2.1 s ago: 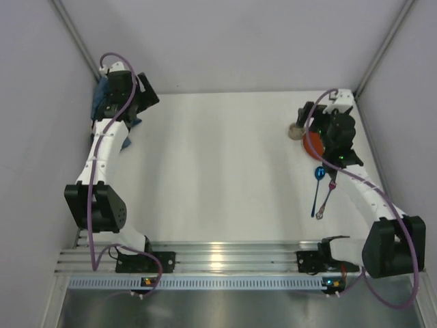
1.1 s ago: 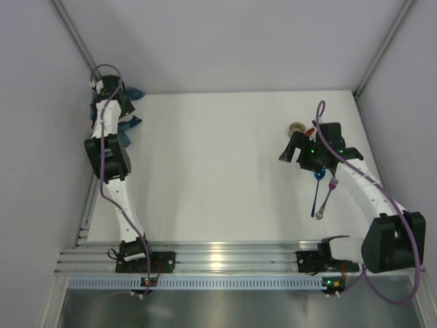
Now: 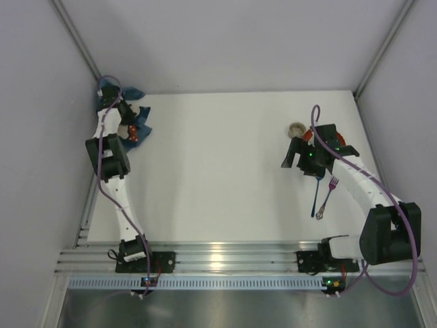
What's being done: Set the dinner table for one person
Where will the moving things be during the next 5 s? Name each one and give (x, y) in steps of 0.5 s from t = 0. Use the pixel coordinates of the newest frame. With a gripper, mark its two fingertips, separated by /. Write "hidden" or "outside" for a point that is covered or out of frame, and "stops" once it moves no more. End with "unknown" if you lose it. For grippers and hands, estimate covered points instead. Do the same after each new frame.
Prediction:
blue cartoon placemat: (123, 116) (202, 131) (210, 133) (210, 133) (210, 133) (208, 134) (210, 134) (219, 135) (229, 156) (231, 173) (228, 178)
robot's left gripper: (136, 121)/(136, 121) (228, 140)/(228, 140) (210, 143)/(230, 145) (167, 162)/(188, 155) (163, 177)/(181, 168) (164, 164)/(173, 159) (178, 160)/(178, 160) (178, 158)/(178, 158) (149, 155)/(149, 155) (140, 188)/(141, 187) (138, 166)/(155, 151)
robot's right gripper: (283, 165)/(304, 172) (282, 163)/(304, 168) (272, 154)/(291, 161) (231, 140)/(246, 149) (221, 145)/(232, 150) (226, 152)/(227, 152) (226, 151)/(226, 151) (246, 150)/(247, 150) (283, 172)/(284, 172) (292, 193)/(293, 194) (286, 181)/(307, 192)

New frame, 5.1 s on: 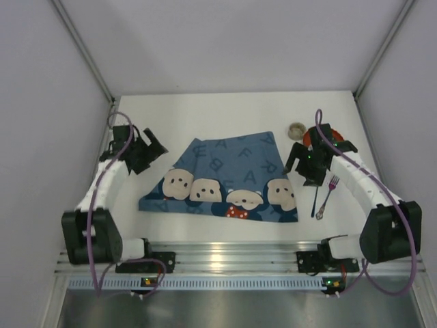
robot's left gripper: (149, 165)/(166, 151) (171, 156)/(183, 148) (182, 156)/(191, 150) (195, 154)/(195, 154) (162, 145)/(162, 145) (148, 151)/(165, 141) (142, 143)/(161, 130) (167, 167)/(188, 159) (167, 174)/(188, 165) stops
robot's right gripper: (284, 173)/(304, 183) (269, 139)/(287, 146) (267, 144)/(276, 148) (269, 149)/(269, 149) (285, 147)/(286, 147) (276, 139)/(291, 146) (278, 121)/(297, 129) (306, 126)/(323, 136) (306, 130)/(315, 135) (305, 137)/(306, 137) (308, 132)/(308, 132)

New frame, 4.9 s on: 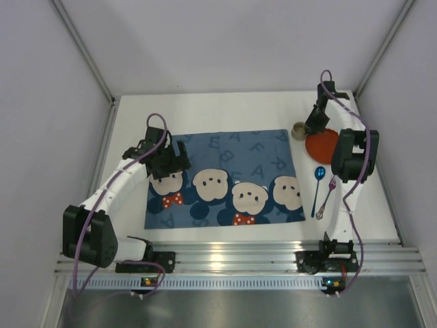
red plate: (324, 146) (309, 142) (288, 145) (266, 152) (246, 168) (237, 182) stops
small beige cup: (300, 131) (285, 126) (264, 131) (242, 143) (219, 164) (206, 185) (204, 187) (202, 184) (215, 163) (251, 133) (267, 141)
robot's left gripper: (169, 175)/(191, 167) (170, 174)/(191, 167) (169, 173)/(190, 165) (166, 177)/(187, 169) (160, 179)/(181, 170) (156, 181)/(179, 172) (158, 183)/(180, 174) (159, 184)/(181, 175) (159, 182)/(181, 173) stops
robot's right gripper: (308, 135)/(308, 135) (301, 126)/(302, 126) (268, 133)/(268, 133) (255, 139)/(255, 139) (220, 170)/(220, 170) (213, 184)/(213, 184) (209, 182)/(212, 182) (211, 182)/(211, 182) (206, 165)/(206, 165) (274, 128)/(274, 128) (275, 141)/(280, 143)

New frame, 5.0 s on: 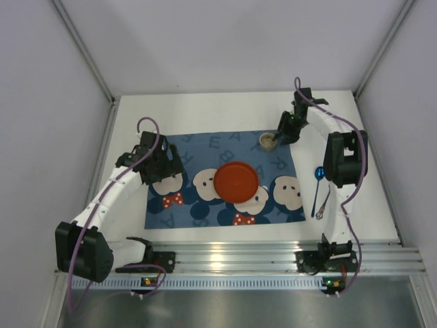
blue spoon: (317, 190) (317, 190) (317, 190) (317, 190) (307, 185) (278, 180) (268, 186) stops
iridescent purple fork: (328, 196) (328, 196) (328, 196) (328, 196) (328, 196) (328, 196) (328, 196) (328, 196) (328, 196) (328, 196) (314, 189)
robot's left gripper: (160, 179)/(182, 171) (168, 176)/(189, 170) (169, 181)/(190, 175) (166, 186)/(188, 180) (167, 188)/(188, 181) (170, 183)/(191, 176) (166, 185)/(188, 178) (165, 189)/(186, 183) stops
robot's right gripper: (274, 141)/(281, 144) (300, 140)/(322, 149) (317, 177)/(329, 181) (317, 185)/(321, 186) (321, 179)/(321, 179) (275, 171)/(276, 171) (268, 179)/(268, 179) (278, 173)/(289, 173) (326, 194)/(335, 199) (330, 195)/(334, 198) (332, 193)/(332, 194)

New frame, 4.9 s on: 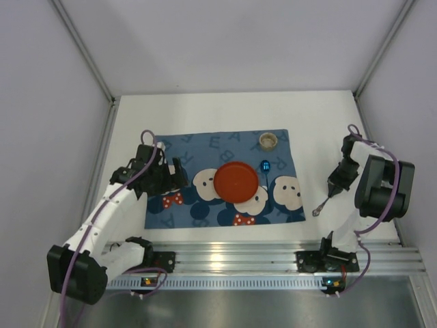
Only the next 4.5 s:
iridescent purple fork: (328, 197) (257, 156) (228, 163) (209, 183) (207, 187) stops
robot's left gripper: (165, 191)/(187, 185) (159, 179)/(183, 174) (144, 181)/(169, 175) (135, 191)/(161, 183) (136, 189)/(162, 182) (146, 173)/(171, 168) (149, 168)/(172, 168) (145, 171)/(167, 169) (147, 157)/(168, 156) (146, 162)/(167, 161)
robot's right gripper: (332, 196)/(332, 196) (273, 138)/(273, 138) (207, 176)/(207, 176) (205, 182)/(206, 182) (199, 181)/(212, 181) (210, 139)/(231, 134) (264, 158)/(290, 153) (297, 157)/(322, 158) (292, 160)/(319, 159) (297, 159)/(326, 162)

